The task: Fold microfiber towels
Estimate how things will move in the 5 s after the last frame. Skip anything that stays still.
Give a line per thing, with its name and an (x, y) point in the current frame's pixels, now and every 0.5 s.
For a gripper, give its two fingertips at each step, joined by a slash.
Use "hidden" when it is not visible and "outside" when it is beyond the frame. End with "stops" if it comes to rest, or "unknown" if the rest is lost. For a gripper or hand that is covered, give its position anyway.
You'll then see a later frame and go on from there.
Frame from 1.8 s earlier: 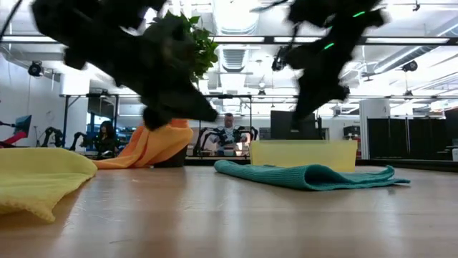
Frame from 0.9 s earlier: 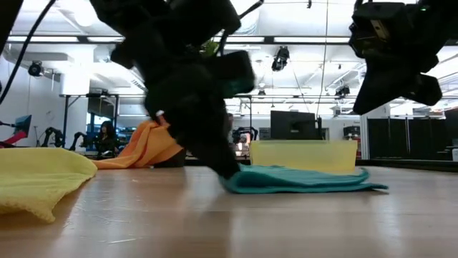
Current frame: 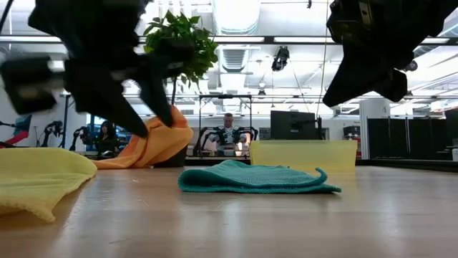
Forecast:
teal microfiber towel: (256, 178) (256, 178) (256, 178) (254, 178) (254, 178) (256, 163) (254, 162) (252, 160) (252, 160) (252, 159) (261, 141)
robot's left gripper: (177, 125)/(155, 134) (201, 164)/(171, 182) (188, 195)/(180, 200) (189, 169)/(189, 169) (183, 166)/(183, 166) (209, 124)/(209, 124) (217, 117)/(217, 117) (217, 118)/(217, 118) (215, 120)/(215, 120) (213, 122)/(213, 122) (176, 119)/(176, 119)
robot's right gripper: (327, 103)/(327, 103) (337, 100)/(337, 100) (339, 99)/(339, 99) (308, 71)/(307, 75) (295, 133)/(282, 140) (309, 178)/(289, 167) (326, 205)/(304, 188) (349, 209)/(323, 186) (342, 201)/(329, 189) (334, 189)/(334, 189) (350, 115)/(350, 115)

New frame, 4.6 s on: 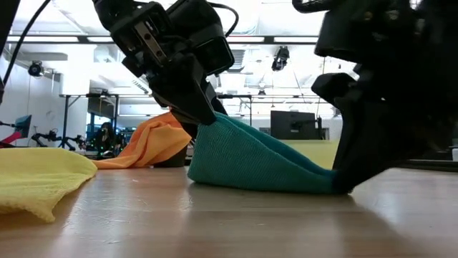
teal microfiber towel: (252, 159) (263, 136) (267, 157) (266, 154) (268, 157) (270, 162) (271, 164) (272, 170) (280, 172) (289, 172) (293, 172)
robot's left gripper: (211, 121)/(211, 121) (169, 123)/(169, 123) (198, 128)/(198, 128) (222, 127)/(222, 127) (237, 124)/(237, 124) (242, 141)/(242, 141) (246, 135)/(246, 135) (247, 129)/(249, 131) (221, 171)/(221, 171) (231, 170)/(231, 170) (229, 157)/(230, 157)
robot's right gripper: (337, 183)/(337, 183) (347, 81)/(347, 81) (323, 117)/(323, 117) (323, 131)/(323, 131) (322, 147)/(322, 147) (326, 153)/(326, 153) (325, 157)/(325, 157) (327, 160)/(329, 161) (312, 110)/(310, 117) (336, 122)/(328, 130) (355, 158)/(332, 157)

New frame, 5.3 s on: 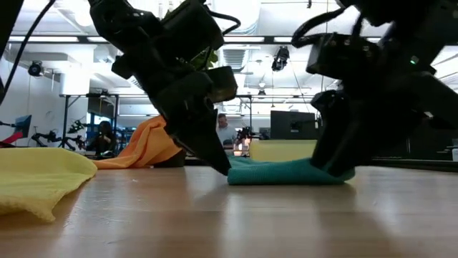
teal microfiber towel: (289, 172) (293, 172) (292, 173) (292, 172) (292, 172) (293, 171) (290, 170) (283, 163) (283, 161) (286, 154) (289, 164)
robot's left gripper: (228, 172)/(228, 172) (214, 179)/(214, 179) (233, 156)/(233, 155) (266, 117)/(266, 117) (262, 167)/(261, 170) (258, 153)/(258, 164) (263, 133)/(263, 147) (258, 144)/(255, 159) (233, 165)/(231, 170) (242, 162)/(241, 162) (236, 171)/(236, 171)
robot's right gripper: (331, 171)/(315, 164) (342, 159)/(324, 152) (351, 188)/(331, 175) (343, 193)/(335, 187) (330, 189)/(330, 189) (325, 179)/(325, 179) (321, 167)/(321, 167) (309, 151)/(309, 151) (308, 147)/(308, 147) (301, 127)/(299, 129) (296, 103)/(291, 115)

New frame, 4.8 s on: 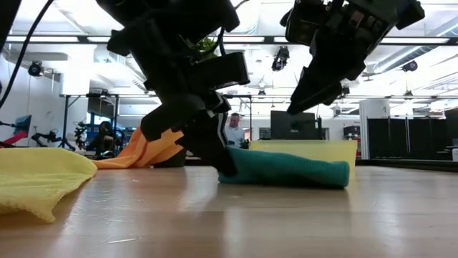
teal microfiber towel: (283, 168) (298, 158) (296, 156) (296, 148) (296, 111) (285, 71) (284, 92) (283, 113) (276, 119) (275, 125) (278, 135)
robot's left gripper: (233, 172)/(233, 172) (249, 159)/(249, 159) (252, 155)/(252, 155) (249, 157)/(249, 157) (243, 69)/(243, 69) (245, 44)/(245, 44) (259, 74)/(259, 74) (266, 91)/(266, 91) (253, 95)/(253, 95) (255, 114)/(255, 114) (258, 123)/(258, 123)
robot's right gripper: (295, 101)/(291, 112) (299, 101)/(291, 114) (333, 165)/(325, 163) (326, 138)/(325, 138) (328, 63)/(328, 63) (309, 46)/(309, 46) (309, 79)/(309, 79) (307, 96)/(307, 96) (290, 105)/(290, 105) (293, 121)/(293, 121) (300, 135)/(300, 135)

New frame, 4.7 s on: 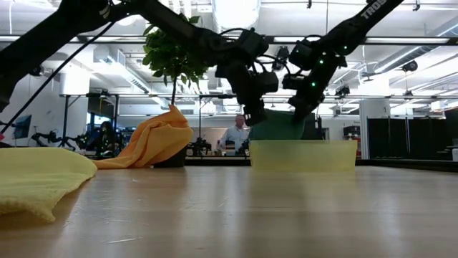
teal microfiber towel: (276, 131) (279, 138) (281, 142) (282, 144) (284, 146) (286, 148) (289, 153) (292, 158) (293, 160) stops
robot's left gripper: (258, 113)/(258, 113) (259, 128)/(259, 128) (261, 133)/(261, 133) (260, 134)/(260, 134) (258, 130)/(260, 135) (251, 123)/(255, 129) (251, 111)/(256, 112) (247, 126)/(248, 126) stops
robot's right gripper: (296, 124)/(296, 124) (302, 139)/(302, 139) (302, 140)/(302, 140) (302, 140)/(302, 140) (302, 141)/(302, 141) (301, 141)/(301, 141) (305, 135)/(306, 137) (303, 140)/(304, 141) (312, 160)/(312, 160) (295, 153)/(295, 153) (290, 163)/(290, 163)

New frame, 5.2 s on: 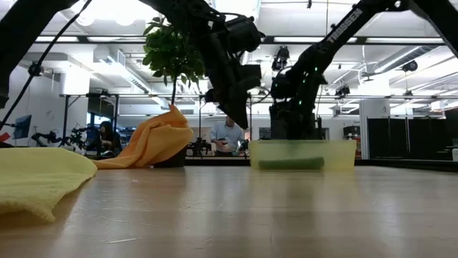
yellow microfiber towel: (34, 179) (34, 179) (34, 179) (34, 179) (34, 179) (34, 181) (35, 181) (59, 172) (106, 156) (120, 156) (120, 156)
robot's left gripper: (244, 125)/(244, 125) (212, 57)/(212, 57) (116, 65)/(115, 65) (93, 123)/(89, 119) (88, 146)/(79, 142) (79, 163)/(71, 161) (72, 171)/(71, 171) (104, 124)/(104, 124) (166, 70)/(166, 70) (180, 74)/(180, 74) (180, 71)/(180, 71)
robot's right gripper: (289, 152)/(289, 152) (304, 87)/(304, 87) (316, 25)/(316, 25) (310, 26)/(310, 26) outside outside outside outside outside/(257, 6) (196, 50)/(201, 59) (191, 66)/(196, 73)

